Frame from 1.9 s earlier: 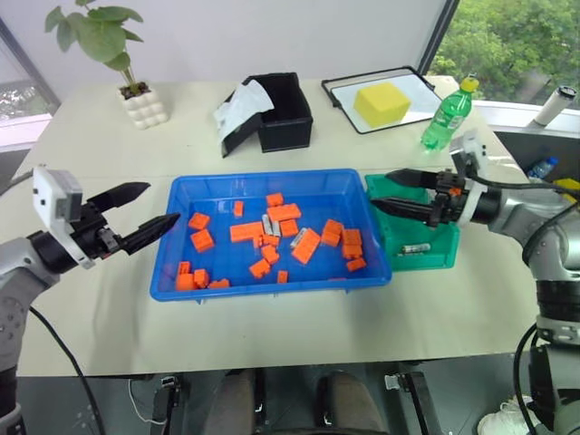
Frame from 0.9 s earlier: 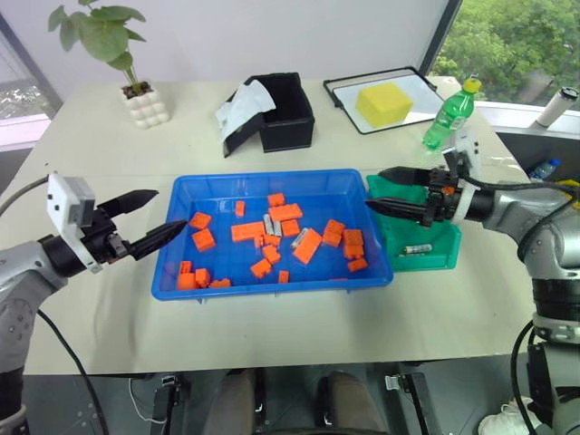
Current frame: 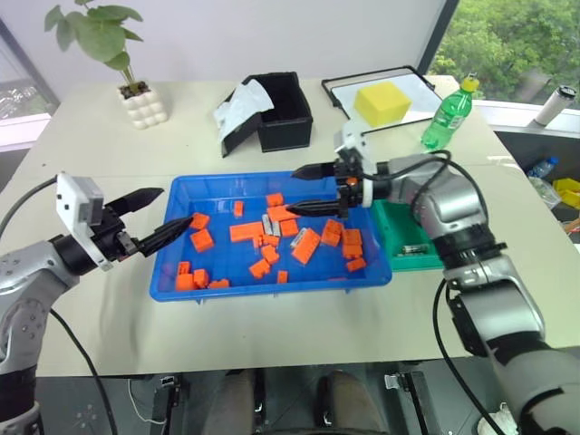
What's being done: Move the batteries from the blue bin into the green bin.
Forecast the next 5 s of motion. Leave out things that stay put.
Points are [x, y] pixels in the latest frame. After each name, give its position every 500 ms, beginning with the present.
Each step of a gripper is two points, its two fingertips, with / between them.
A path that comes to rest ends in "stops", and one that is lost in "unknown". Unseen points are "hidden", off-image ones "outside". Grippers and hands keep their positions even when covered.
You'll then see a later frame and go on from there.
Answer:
grey battery: [266, 224] [264, 224] [262, 224] [263, 223] [268, 221] [273, 218] [270, 221] [271, 221] [271, 221] [267, 214] [261, 204]
grey battery: [275, 228] [273, 229] [271, 229] [273, 231] [279, 234] [285, 237] [286, 239] [289, 239] [290, 238] [288, 234] [287, 231]
right gripper: [291, 175]/[285, 208] [276, 185]/[274, 220] [261, 195]/[263, 231] [254, 198]/[256, 234] [256, 197]/[257, 231] [257, 197]/[258, 228] [267, 203]/[263, 235] [270, 206]/[264, 237] [272, 208]/[267, 234] [269, 203]/[263, 226] [261, 192]/[257, 217]

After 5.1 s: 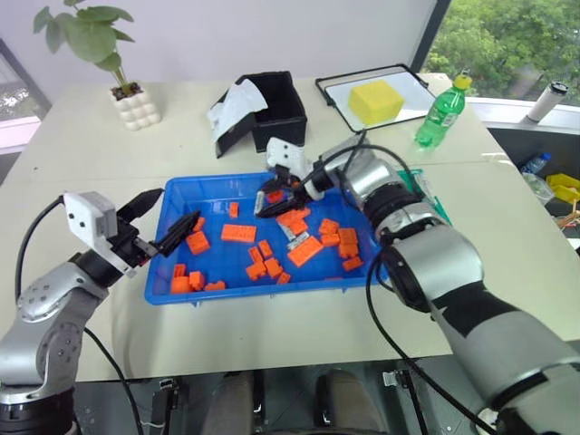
grey battery: [259, 202] [365, 155] [405, 197] [398, 240] hidden hidden hidden hidden hidden [394, 239] hidden
long orange brick: [293, 216] [292, 216] [293, 216] [296, 215] [295, 215] [294, 215] [293, 216] [292, 216] [298, 208] [290, 183] [276, 199]
left gripper: [164, 189]/[200, 211] [196, 162]/[220, 197] [231, 169]/[250, 202] [223, 172]/[244, 204] [215, 175]/[238, 205] [207, 179]/[233, 207] [199, 183]/[228, 209] [197, 185]/[227, 210] stops
right gripper: [260, 189]/[256, 215] [367, 142]/[358, 169] [411, 184]/[397, 209] [406, 140]/[391, 179] [357, 147]/[348, 188] [317, 175]/[317, 213] [276, 203]/[286, 238] [290, 203]/[287, 231] [284, 208]/[285, 217] [276, 178]/[276, 188] [256, 184]/[256, 204]

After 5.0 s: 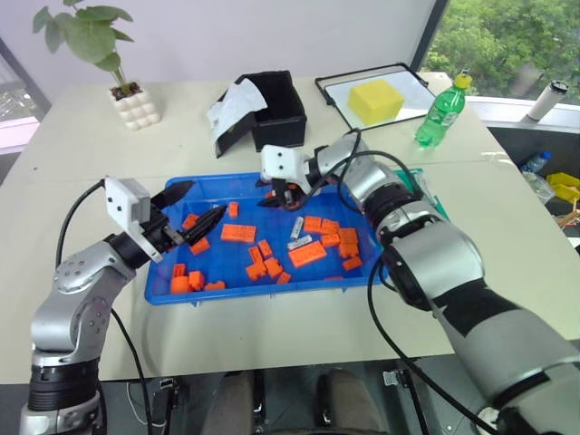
grey battery: [296, 227] [296, 227] [296, 227] [296, 227] [296, 227] [292, 230] [275, 230] [273, 230] [272, 233] [284, 248] [306, 259]
grey battery: [299, 242] [299, 242] [299, 242] [299, 243] [299, 243] [300, 245] hidden [300, 245] hidden [316, 247] [319, 245]
long orange brick: [276, 199] [282, 213] stops
long orange brick: [307, 254] [307, 254] [307, 254] [307, 254] [307, 254] [307, 255] [308, 255] [308, 255] [308, 255] [321, 269] [321, 269]
left gripper: [194, 182]/[227, 206] [192, 185]/[224, 209] [183, 177]/[216, 205] [186, 177]/[219, 205] [188, 178]/[220, 206] [190, 179]/[222, 206] stops
right gripper: [256, 184]/[256, 204] [278, 171]/[282, 207] [295, 194]/[296, 227] [296, 202]/[294, 234] [298, 209]/[294, 241] [296, 217]/[288, 247] [287, 217]/[278, 245] [275, 214]/[267, 245] [271, 218]/[263, 251] [270, 227]/[266, 237] [288, 203]/[286, 228]

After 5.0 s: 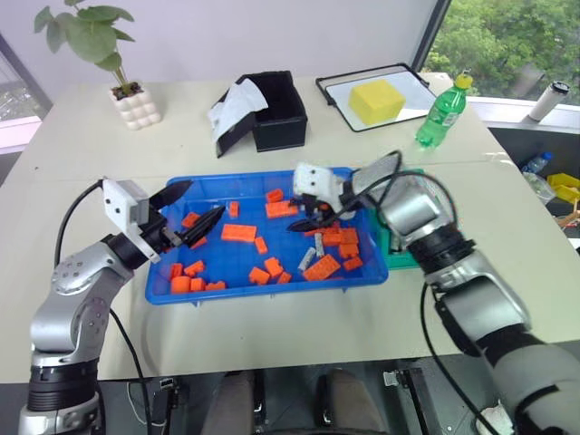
grey battery: [394, 239] [394, 239] [394, 239] hidden [399, 241] [401, 243] [401, 243] [400, 244] [404, 246] hidden hidden
grey battery: [306, 259] [305, 258] [306, 259] [303, 233] [301, 165] [348, 162] [386, 209] [401, 241] [406, 243] hidden hidden
long orange brick: [321, 269] [321, 270] [324, 271] [328, 272] [330, 272] stops
left gripper: [192, 181]/[225, 207] [193, 183]/[225, 208] [193, 181]/[225, 207] [192, 178]/[224, 205] [191, 178]/[223, 204] [203, 182]/[230, 211] [223, 189]/[244, 222] [230, 193]/[248, 228] [232, 200]/[250, 237] [237, 199]/[255, 236] [235, 195]/[255, 230]
right gripper: [288, 203]/[286, 228] [301, 215]/[315, 248] [289, 238]/[305, 267] [291, 222]/[302, 242] [297, 159]/[299, 172] [356, 147]/[347, 158] [405, 178]/[388, 191] [428, 174]/[397, 196] [344, 204]/[323, 227] [331, 239]/[312, 261] [327, 238]/[307, 262]

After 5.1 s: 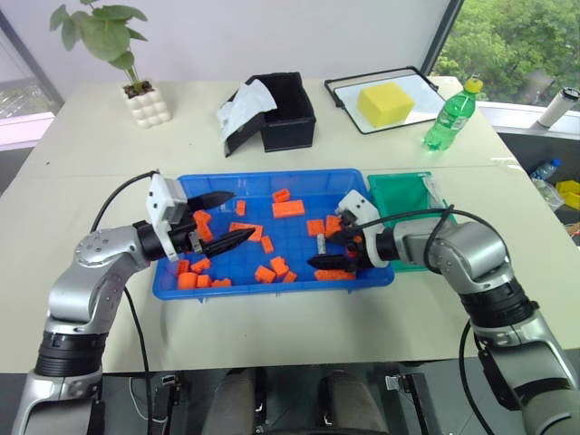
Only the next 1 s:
grey battery: [321, 246] [320, 254] [323, 206]
left gripper: [235, 194]/[256, 229] [228, 188]/[252, 222] [228, 183]/[252, 216]
right gripper: [326, 238]/[306, 262] [318, 239]/[308, 252] [320, 200]/[316, 207]

